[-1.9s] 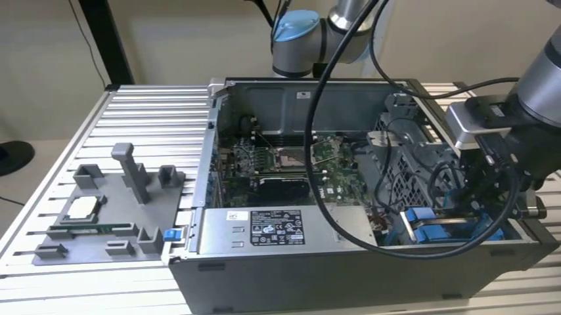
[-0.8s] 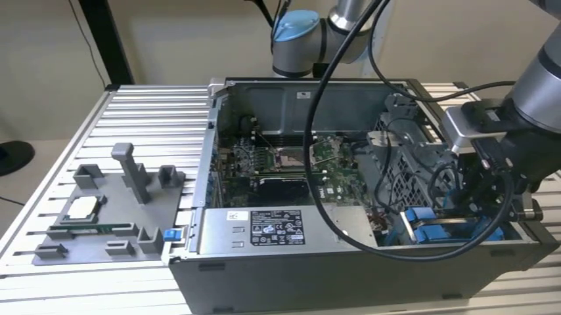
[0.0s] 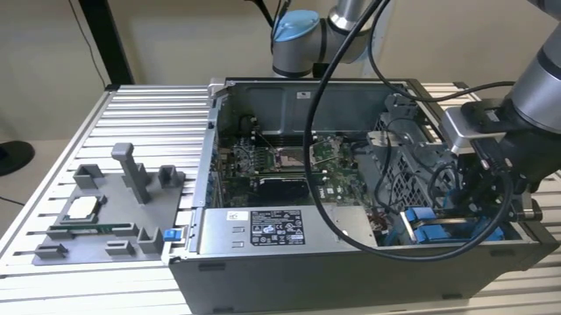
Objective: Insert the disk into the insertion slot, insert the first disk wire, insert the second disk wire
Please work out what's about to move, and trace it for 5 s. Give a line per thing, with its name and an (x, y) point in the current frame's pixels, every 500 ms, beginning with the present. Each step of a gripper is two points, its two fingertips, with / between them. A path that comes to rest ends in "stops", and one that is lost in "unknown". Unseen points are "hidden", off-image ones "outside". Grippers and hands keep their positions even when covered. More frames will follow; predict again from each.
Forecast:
gripper: (462, 205)/(462, 205) (458, 193)/(469, 215) (454, 175)/(480, 230) (455, 173)/(482, 227) (458, 168)/(486, 223) (461, 163)/(491, 218) (464, 159)/(494, 215) (465, 158)/(496, 213) (470, 157)/(502, 212) (477, 156)/(509, 211) (483, 155)/(515, 210)

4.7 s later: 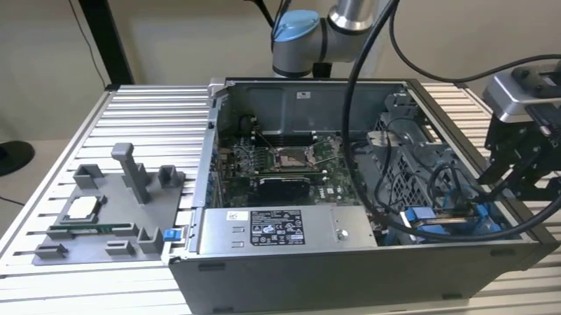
gripper: (479, 155)/(511, 210) (485, 155)/(518, 210) (486, 155)/(519, 210) (481, 156)/(513, 211) (481, 156)/(512, 211) (479, 158)/(509, 212) (478, 157)/(507, 212) (478, 156)/(505, 211) (483, 184)/(483, 184) stops

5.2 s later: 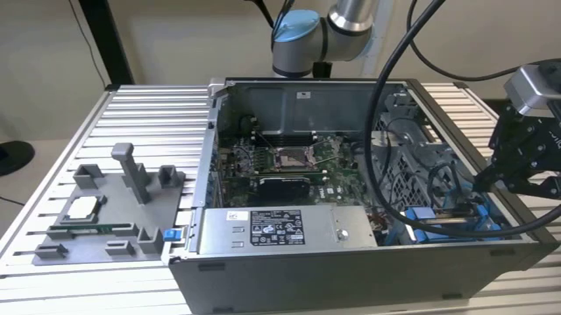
black disk cable: (447, 171) (447, 171) (447, 171) (447, 172) (446, 172) (446, 172) (447, 171) (448, 168) (450, 164) (446, 161) (440, 160)
gripper: (478, 150)/(502, 206) (478, 151)/(501, 206) (477, 152)/(501, 208) (476, 155)/(499, 210) (478, 168)/(491, 201) (480, 186)/(480, 186) (481, 185)/(481, 185) (485, 177)/(485, 177) (488, 170)/(488, 170) (483, 168)/(483, 168) (471, 168)/(471, 168)

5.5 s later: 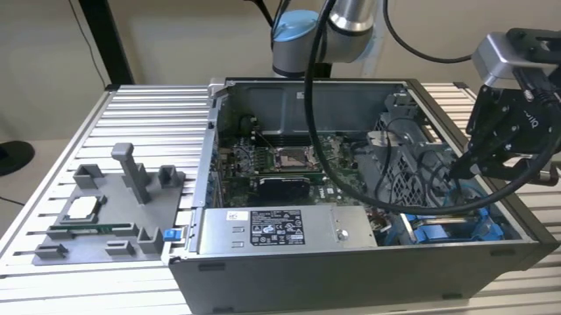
black disk cable: (432, 160) (431, 161) (430, 162) (432, 164) (434, 165) (434, 166) (433, 168) (434, 170) (434, 172) stops
gripper: (461, 169)/(461, 169) (459, 171)/(459, 171) (460, 174)/(460, 174) (463, 176)/(463, 176) (464, 179)/(464, 179) (462, 181)/(462, 181) (461, 186)/(461, 186) (462, 192)/(462, 192) (463, 198)/(463, 198) stops

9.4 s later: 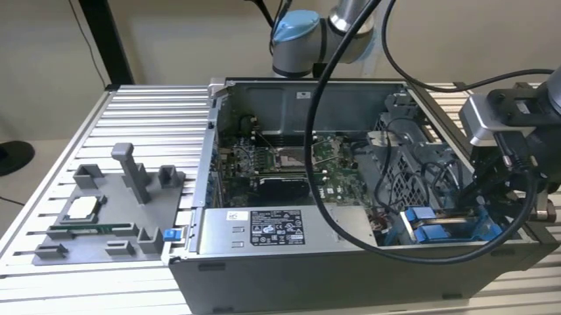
gripper: (469, 196)/(469, 196) (468, 195)/(468, 195) (468, 196)/(468, 196) (470, 197)/(470, 197) (467, 197)/(467, 197) (464, 198)/(464, 198) (461, 201)/(461, 201) (459, 201)/(459, 201) stops

